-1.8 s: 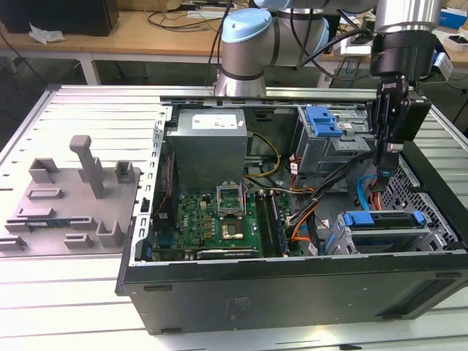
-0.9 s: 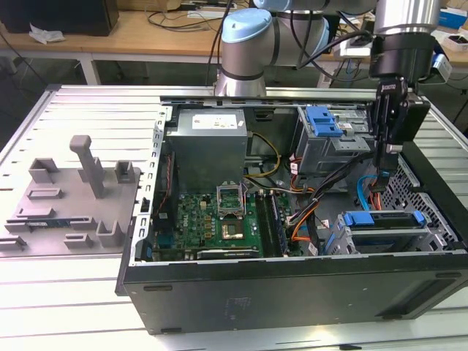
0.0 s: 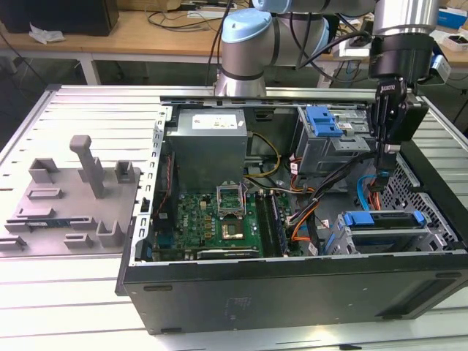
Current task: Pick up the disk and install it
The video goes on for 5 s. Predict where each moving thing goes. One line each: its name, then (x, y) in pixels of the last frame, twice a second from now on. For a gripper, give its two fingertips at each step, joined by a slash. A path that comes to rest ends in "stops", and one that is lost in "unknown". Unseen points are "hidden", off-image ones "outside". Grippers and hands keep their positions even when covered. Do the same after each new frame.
black power connector with red and orange wires: (376, 188) (376, 188) (376, 188) (377, 188) (378, 189) (381, 189) (385, 191) (388, 192) (391, 192) (394, 192) (396, 194)
gripper: (382, 166)/(388, 169) (384, 168)/(386, 168) (385, 168)/(387, 169) (387, 168)/(389, 170) (387, 171)/(389, 172) (389, 173)/(391, 175) (394, 183)/(397, 185) (394, 184)/(397, 186) (400, 178)/(402, 180) (405, 187)/(407, 189) (406, 191)/(408, 194)

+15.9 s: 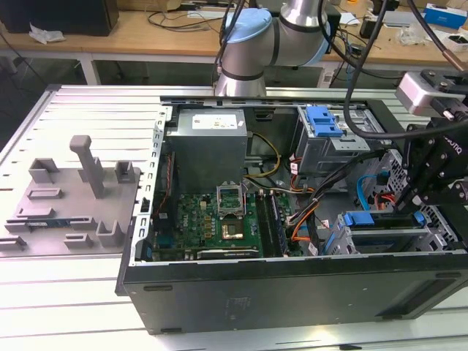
gripper: (404, 204)/(406, 208) (403, 205)/(406, 209) (403, 206)/(405, 210) (402, 207)/(404, 211) (401, 208)/(403, 212) (400, 200)/(409, 216) (407, 187)/(417, 202) (408, 186)/(417, 201) (408, 186)/(417, 201) (408, 186)/(417, 202) (404, 181)/(414, 195)

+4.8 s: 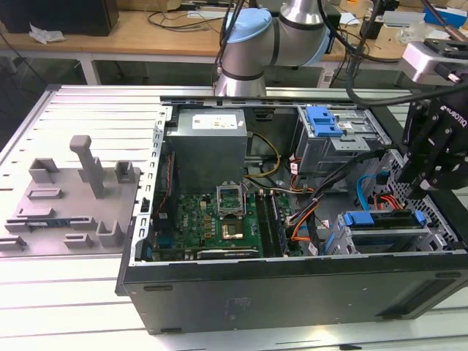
gripper: (406, 183)/(415, 198) (400, 175)/(409, 189) (394, 169)/(402, 182) (383, 168)/(392, 181) (379, 162)/(387, 173) (383, 166)/(392, 177) stops

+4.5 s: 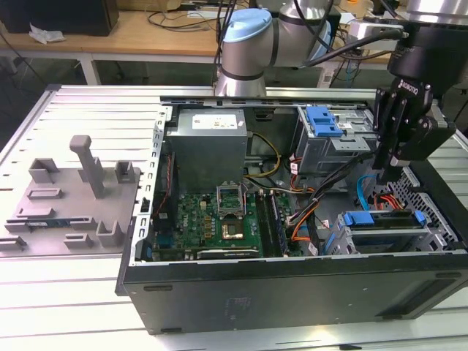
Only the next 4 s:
gripper: (380, 168)/(388, 178) (380, 169)/(389, 179) (381, 172)/(389, 182) (380, 171)/(388, 181) (379, 176)/(384, 182) (380, 178)/(382, 181) (380, 178)/(382, 180) (381, 178)/(383, 180) (383, 181)/(385, 184)

